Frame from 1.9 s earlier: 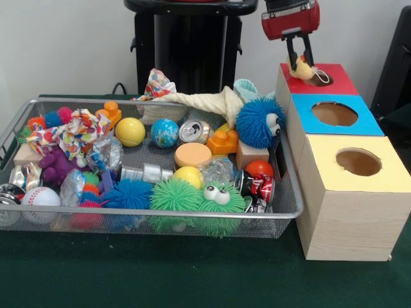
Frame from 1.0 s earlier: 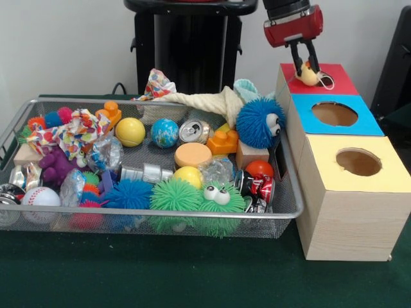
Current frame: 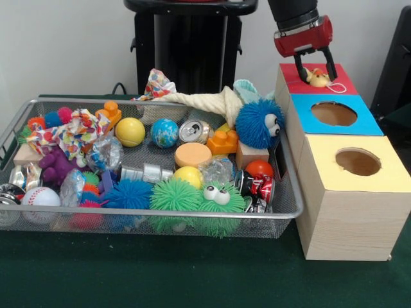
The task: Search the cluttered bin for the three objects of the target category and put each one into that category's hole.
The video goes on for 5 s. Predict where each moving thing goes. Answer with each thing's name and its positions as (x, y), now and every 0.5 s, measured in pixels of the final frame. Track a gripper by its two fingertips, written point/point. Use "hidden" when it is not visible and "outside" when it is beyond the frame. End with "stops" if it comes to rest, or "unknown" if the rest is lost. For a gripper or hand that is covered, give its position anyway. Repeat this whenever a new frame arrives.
yellow plush duck: (319, 78) (319, 78) (319, 78) (312, 73) (316, 76) stops
gripper: (323, 80)/(307, 84) (326, 80)/(307, 85) (325, 75)/(306, 80) (326, 44)/(306, 49) (314, 18)/(295, 24) (298, 16)/(278, 20) (279, 18)/(279, 18) (279, 21)/(279, 21) (287, 24)/(287, 24) (289, 25)/(289, 25) (290, 25)/(290, 25)

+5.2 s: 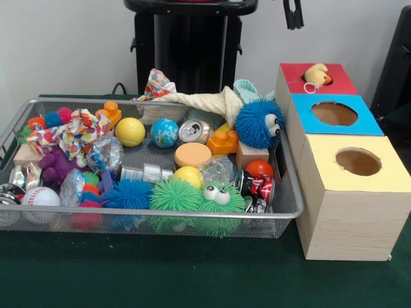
gripper: (292, 27)/(292, 27) (292, 43)/(292, 43) (291, 53)/(291, 53) (299, 56)/(299, 56) (313, 51)/(313, 51) (316, 60)/(316, 60) (315, 72)/(315, 72) (314, 77)/(314, 77) (309, 84)/(309, 84) stops

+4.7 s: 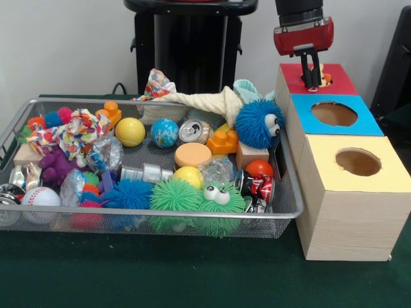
gripper: (309, 85)/(309, 85) (309, 85)/(309, 85) (309, 85)/(309, 85) (312, 77)/(312, 77) (309, 56)/(309, 56) (301, 50)/(301, 50) (311, 49)/(311, 49) (320, 44)/(320, 44) (322, 53)/(322, 53) (322, 63)/(322, 63) (322, 76)/(322, 76)

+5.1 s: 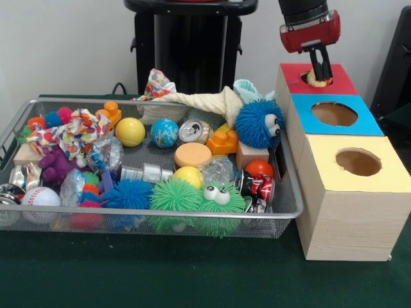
gripper: (320, 79)/(320, 79) (319, 86)/(319, 86) (319, 86)/(319, 86) (314, 73)/(314, 73) (300, 29)/(300, 29) (262, 32)/(262, 32) (215, 44)/(215, 44) (181, 40)/(181, 40) (127, 30)/(127, 30) (77, 36)/(77, 36) (79, 60)/(79, 60)

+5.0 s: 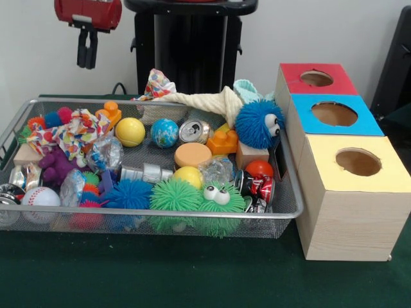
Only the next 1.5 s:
gripper: (81, 66)/(81, 66) (83, 86)/(82, 86) (91, 91)/(69, 88) (86, 100)/(62, 96)

